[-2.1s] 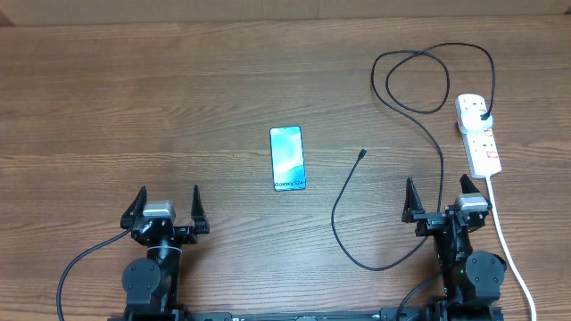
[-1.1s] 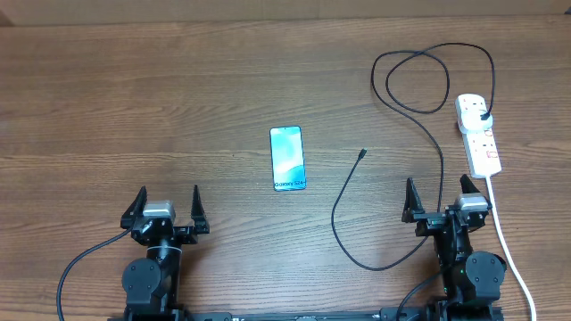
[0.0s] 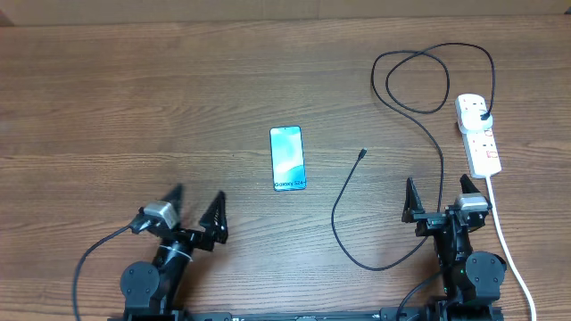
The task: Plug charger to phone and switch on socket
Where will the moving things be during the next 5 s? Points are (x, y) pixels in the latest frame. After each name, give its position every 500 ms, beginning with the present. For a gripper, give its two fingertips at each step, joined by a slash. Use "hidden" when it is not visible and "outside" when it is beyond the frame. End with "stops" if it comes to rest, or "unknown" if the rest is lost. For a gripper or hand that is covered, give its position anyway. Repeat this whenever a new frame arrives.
robot's left gripper: (182, 187)/(221, 192) (151, 172)/(191, 198) (183, 139)/(228, 134) (217, 137)/(269, 130) (248, 150)/(292, 140) (262, 149)/(302, 143) (266, 151)/(306, 145) (268, 153)/(307, 148) (267, 151)/(307, 146) (265, 157)/(304, 153) (265, 157)/(304, 153)

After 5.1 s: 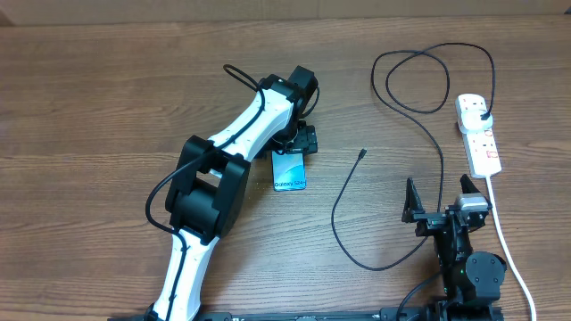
blue-screen Galaxy phone: (287, 158) (287, 158) (287, 158) (287, 158) (287, 158) (287, 158) (290, 159) (308, 159) (322, 138) (298, 109) (295, 103)
robot's left gripper: (266, 158)/(304, 153) (269, 160)/(307, 155) (268, 161)/(306, 157) (268, 162)/(307, 157) (268, 162)/(306, 157) (271, 162)/(305, 158) (271, 165)/(301, 161) (302, 173)/(333, 167) (316, 144)/(332, 117) (292, 122)/(300, 89) (294, 116)/(299, 80)

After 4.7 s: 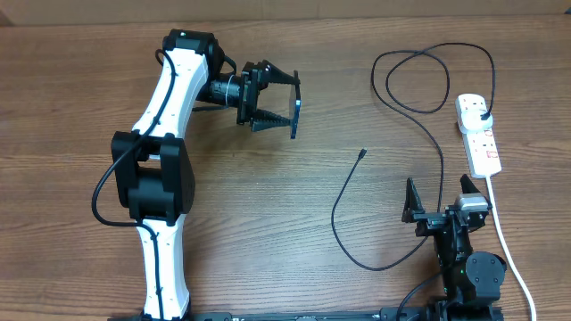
blue-screen Galaxy phone: (295, 104) (295, 102) (295, 102) (295, 102) (295, 102) (295, 102) (295, 102) (295, 105) (280, 124) (271, 143) (269, 142)
robot's left gripper: (294, 118)/(299, 83) (294, 116)/(299, 80) (294, 116)/(299, 80) (294, 116)/(299, 80) (294, 116)/(299, 80) (294, 116)/(299, 80) (294, 116)/(299, 80) (293, 119)/(299, 84) (274, 138)/(292, 112) (259, 147)/(287, 137) (253, 143)/(284, 140)

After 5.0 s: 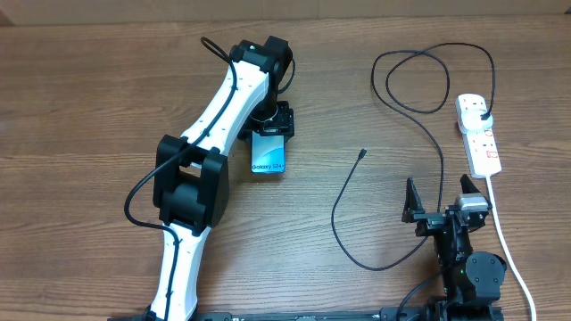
blue-screen Galaxy phone: (269, 142) (275, 143) (300, 138) (322, 130) (327, 125) (329, 122) (330, 122) (331, 122) (331, 122) (337, 111) (338, 105)
robot's left gripper: (253, 143)/(284, 140) (256, 142)/(286, 139) (294, 149)/(321, 137) (313, 138)/(333, 116) (320, 136)/(338, 110) (322, 131)/(339, 104) (323, 131)/(340, 103) (323, 131)/(340, 103) (325, 131)/(341, 102) (326, 129)/(346, 90) (331, 113)/(345, 86)
robot's right gripper: (412, 181)/(461, 177) (391, 190)/(430, 170) (375, 167)/(406, 155) (343, 167)/(380, 171) (322, 135)/(360, 145) (329, 132)/(355, 140) (330, 129)/(350, 136) (336, 128)/(349, 132) (339, 128)/(343, 129) (341, 127)/(341, 127) (340, 106)/(340, 106)

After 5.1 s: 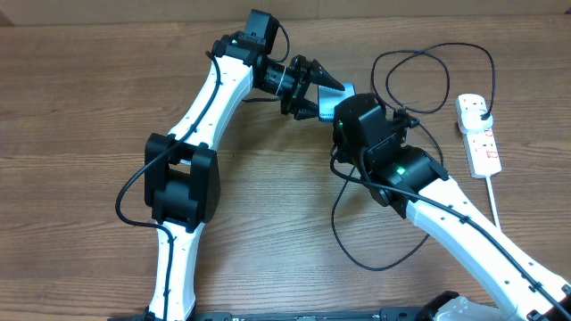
blue-screen Galaxy phone: (337, 105) (335, 106) (331, 103) (331, 104) (332, 103) (309, 99) (277, 108) (258, 114) stops
robot's left gripper: (332, 112)/(344, 88) (335, 105)/(340, 95) (336, 103)/(339, 96) (335, 105)/(340, 94) (337, 101)/(339, 98) (312, 96)/(312, 95) (274, 107)/(274, 107) (259, 102)/(260, 102) stops
robot's right gripper: (341, 113)/(341, 113) (338, 114)/(338, 114) (334, 112)/(334, 112) (335, 112)/(335, 112) (337, 109)/(336, 113) (365, 72)/(380, 112) (331, 129)/(366, 146) (348, 126)/(388, 142) (358, 134)/(391, 150) (354, 156)/(374, 165) (360, 158)/(366, 161)

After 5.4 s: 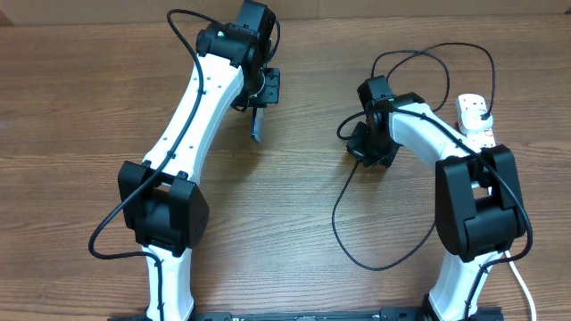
blue-screen Galaxy phone: (258, 112) (280, 92) (293, 59) (302, 41) stops
black charger cable plug: (362, 154) (355, 146) (336, 122) (313, 108) (300, 105) (297, 99) stops
robot's left gripper: (261, 102)/(262, 102) (278, 90)/(278, 90) (294, 20)/(295, 20) (311, 33)/(311, 33) stops
robot's right gripper: (363, 159)/(364, 159) (356, 151)/(356, 151) (330, 118)/(330, 118) (306, 120)/(306, 120) (298, 116)/(298, 116) (296, 108)/(296, 108) stops

